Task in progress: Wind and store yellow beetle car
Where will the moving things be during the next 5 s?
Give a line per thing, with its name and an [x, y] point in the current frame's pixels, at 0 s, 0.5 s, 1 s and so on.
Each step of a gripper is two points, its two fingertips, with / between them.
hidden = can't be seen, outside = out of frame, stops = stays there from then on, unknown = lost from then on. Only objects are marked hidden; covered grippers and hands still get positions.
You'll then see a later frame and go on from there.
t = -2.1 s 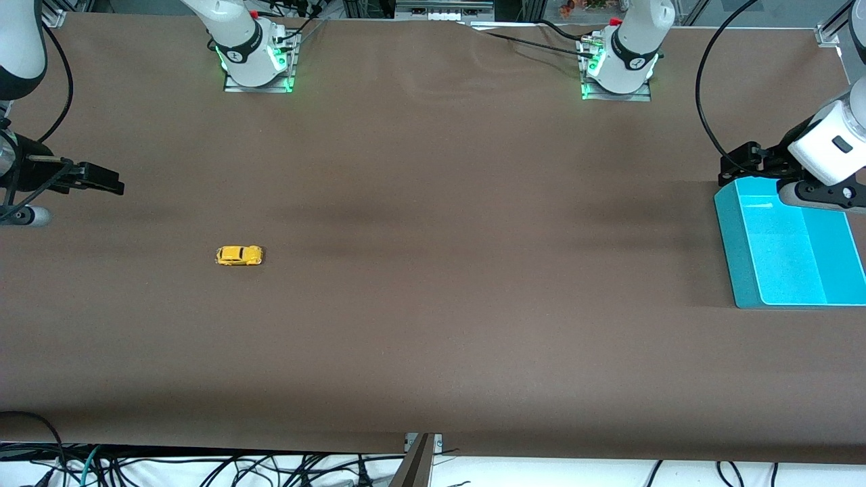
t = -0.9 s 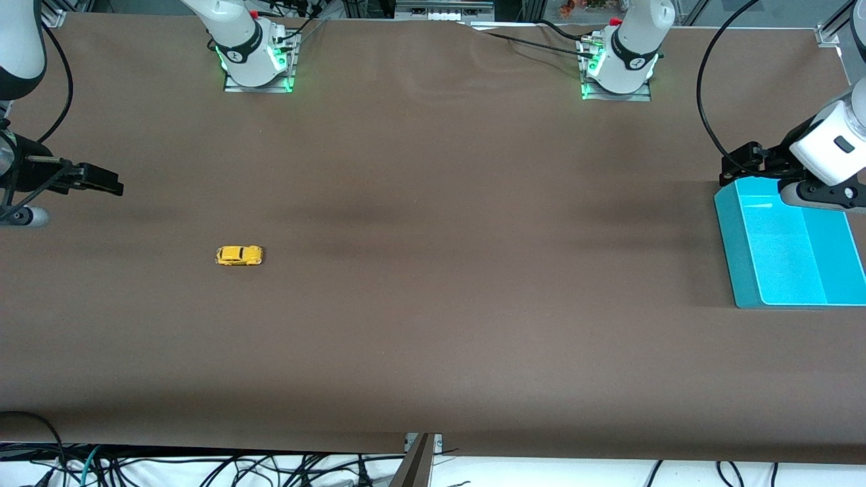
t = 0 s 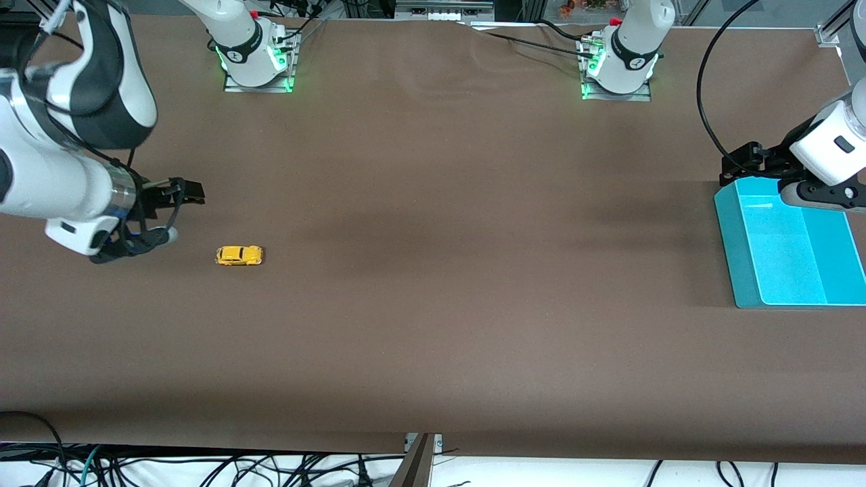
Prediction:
yellow toy beetle car: [240, 256] [240, 256] [240, 256] [240, 256] [240, 256] [233, 256] [186, 255] [188, 257] [247, 261] [376, 274] [574, 290]
robot's right gripper: [155, 213]/[198, 199] [190, 256]/[214, 223] [216, 274]/[226, 238] [227, 272]/[232, 239] [232, 267]/[235, 240] [233, 262]/[234, 247] [175, 262]/[177, 247] [157, 262]/[159, 245] [162, 272]/[166, 239] [159, 278]/[164, 245] [136, 291]/[158, 255]

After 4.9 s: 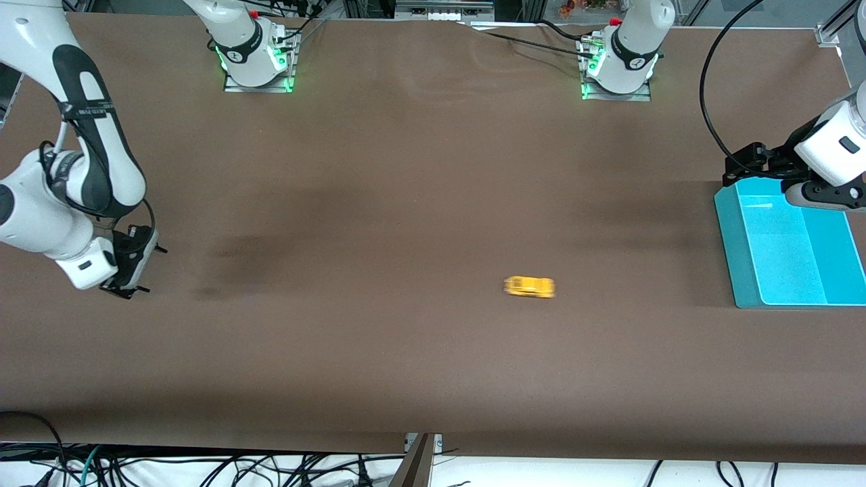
yellow toy beetle car: [529, 287] [683, 299] [696, 301] [708, 303] [709, 303] [709, 303] [709, 303] [708, 298] [759, 261] [782, 245] [778, 247]
robot's left gripper: [727, 181]/[779, 186] [727, 181]/[779, 186] [726, 178]/[779, 190] [724, 192]/[760, 227] [726, 256]/[741, 296] [705, 282]/[715, 318] [701, 284]/[710, 319] [699, 293]/[702, 312] [738, 248]/[741, 270] [799, 233]/[801, 253] [770, 238]/[773, 256]
robot's right gripper: [146, 288]/[162, 253] [125, 279]/[158, 251] [129, 260]/[170, 248] [109, 233]/[154, 224] [59, 212]/[112, 206] [44, 197]/[99, 193] [63, 192]/[115, 192] stops

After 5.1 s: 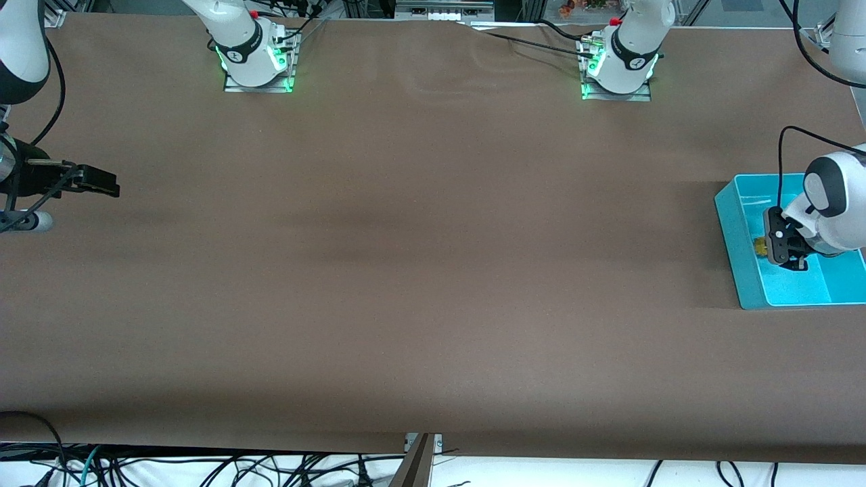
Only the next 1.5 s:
robot's left gripper: [768, 238]/[770, 256] [798, 215]/[804, 252] [798, 194]/[821, 234] [696, 211]/[744, 231]

